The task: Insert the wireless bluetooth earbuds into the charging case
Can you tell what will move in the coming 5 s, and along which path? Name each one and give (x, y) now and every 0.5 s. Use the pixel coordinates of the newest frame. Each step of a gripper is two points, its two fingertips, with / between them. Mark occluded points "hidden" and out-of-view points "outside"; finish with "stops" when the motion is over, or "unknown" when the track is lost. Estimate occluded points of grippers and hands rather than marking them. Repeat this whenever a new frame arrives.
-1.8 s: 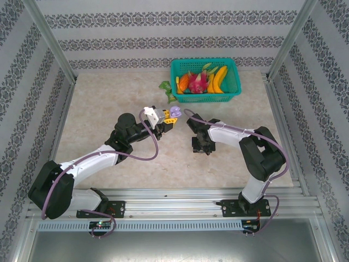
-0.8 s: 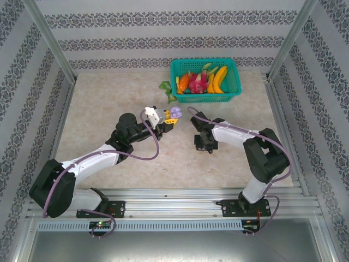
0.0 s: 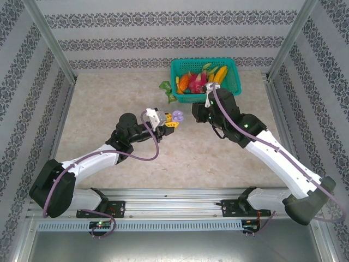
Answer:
purple charging case: (177, 116) (179, 112) (180, 109) (180, 108) (179, 107) (179, 107) stops
robot's left gripper: (177, 119)/(179, 123) (180, 115)/(181, 118) (181, 111)/(182, 115) (180, 111)/(182, 114) (180, 111)/(182, 114) (181, 110)/(182, 114) (180, 110)/(182, 114) (180, 110)/(182, 113) stops
robot's right gripper: (195, 106)/(199, 106) (190, 102)/(194, 101) (186, 103)/(190, 102) (182, 104)/(185, 103) (184, 105)/(187, 104) (183, 105)/(186, 104) (181, 107)/(184, 105) (179, 109)/(185, 106) (189, 106)/(200, 102) (189, 104)/(201, 103) (184, 110)/(196, 108)

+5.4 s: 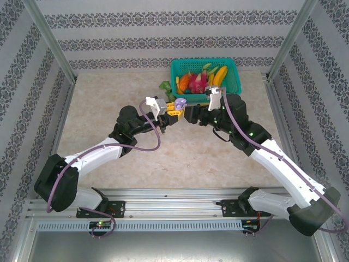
purple charging case: (180, 104) (180, 104) (182, 110) (183, 115) (189, 116) (191, 118) (189, 124) (187, 129) stops
robot's left gripper: (181, 107)/(182, 111) (181, 107)/(182, 111) (181, 111)/(183, 114) (183, 116)/(184, 119) (186, 115)/(188, 117) (188, 128)/(191, 128) (184, 132)/(190, 130) (168, 124)/(186, 123) (124, 114)/(144, 118) (99, 123)/(119, 123) (104, 125)/(123, 126)
robot's right gripper: (185, 108)/(197, 107) (188, 106)/(200, 105) (190, 90)/(201, 92) (181, 102)/(191, 104) (204, 109)/(214, 113) (211, 121)/(222, 126) (212, 120)/(223, 126) (218, 116)/(235, 124) (238, 122)/(258, 128) (233, 120)/(252, 123) (228, 118)/(246, 119)

